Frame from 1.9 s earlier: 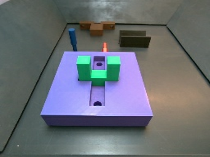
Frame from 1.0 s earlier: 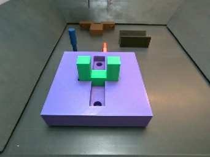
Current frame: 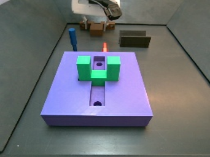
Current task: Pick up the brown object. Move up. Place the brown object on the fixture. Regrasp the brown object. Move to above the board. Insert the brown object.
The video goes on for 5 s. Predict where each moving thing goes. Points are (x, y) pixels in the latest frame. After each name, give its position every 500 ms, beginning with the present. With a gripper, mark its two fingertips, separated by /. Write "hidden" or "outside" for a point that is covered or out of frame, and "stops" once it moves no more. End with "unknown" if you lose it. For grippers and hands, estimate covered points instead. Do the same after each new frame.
brown T-shaped block: (97, 28) (97, 28) (97, 28) (96, 27) (95, 27) (95, 26) (95, 22) (95, 16) (103, 11) (113, 6) (122, 5)
gripper: (104, 30)/(87, 28) (105, 31)/(88, 30) (104, 33)/(87, 31) (100, 33)/(90, 33) (98, 33)/(90, 32) (98, 32)/(90, 31) (99, 31)/(91, 31) (99, 21)/(91, 21) (105, 16)/(97, 16) (114, 9)/(106, 9) (123, 5)/(114, 6)

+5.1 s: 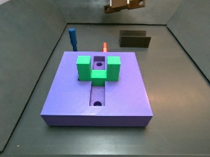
brown T-shaped block: (123, 5) (131, 9) (135, 14) (135, 20) (135, 27) (134, 32) stops
gripper: (124, 4)/(115, 6) (133, 7)/(124, 9) (141, 10)/(130, 12) (143, 17)/(133, 17) (142, 27)/(132, 27) (147, 28)/(125, 29) (156, 21)/(133, 22) (150, 19)/(128, 16) (156, 17)/(134, 15) (160, 12)/(137, 11) (159, 9)/(135, 12)

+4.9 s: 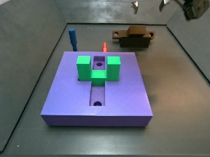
brown T-shaped block: (135, 33) (135, 33) (135, 33) (135, 33) (135, 33) (135, 33) (135, 33) (134, 33) (134, 31) (135, 27) (136, 22)
gripper: (160, 9)/(136, 11) (158, 11)/(134, 13) (154, 15)/(131, 16) (153, 21)/(131, 19) (152, 23)/(130, 23) (149, 27)/(128, 26) (146, 33)/(125, 32) (142, 33)/(129, 32) (140, 32)/(131, 32) stops

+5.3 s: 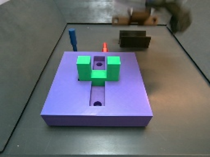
brown T-shaped block: (136, 19) (139, 0) hidden hidden hidden (142, 0) (139, 0) (120, 0) (108, 17) (104, 34) (109, 43)
gripper: (143, 18)/(133, 18) outside outside outside outside outside outside outside outside (102, 8)/(98, 1) (107, 23)/(106, 14)

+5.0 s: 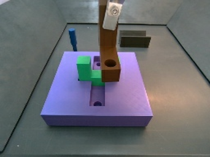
brown T-shaped block: (109, 43) (106, 43) (101, 48) (95, 53) (95, 55) (95, 62) (100, 65) (103, 68) (99, 70) (96, 72) (97, 74)
gripper: (107, 23)/(106, 14) (105, 23)/(105, 16) (104, 21)/(104, 13) (95, 36)/(96, 28) (94, 38)/(95, 31) (94, 46)/(95, 38) (94, 49)/(95, 41) (103, 53)/(102, 45) (97, 56)/(97, 48) (95, 58)/(95, 49) (97, 59)/(98, 50)

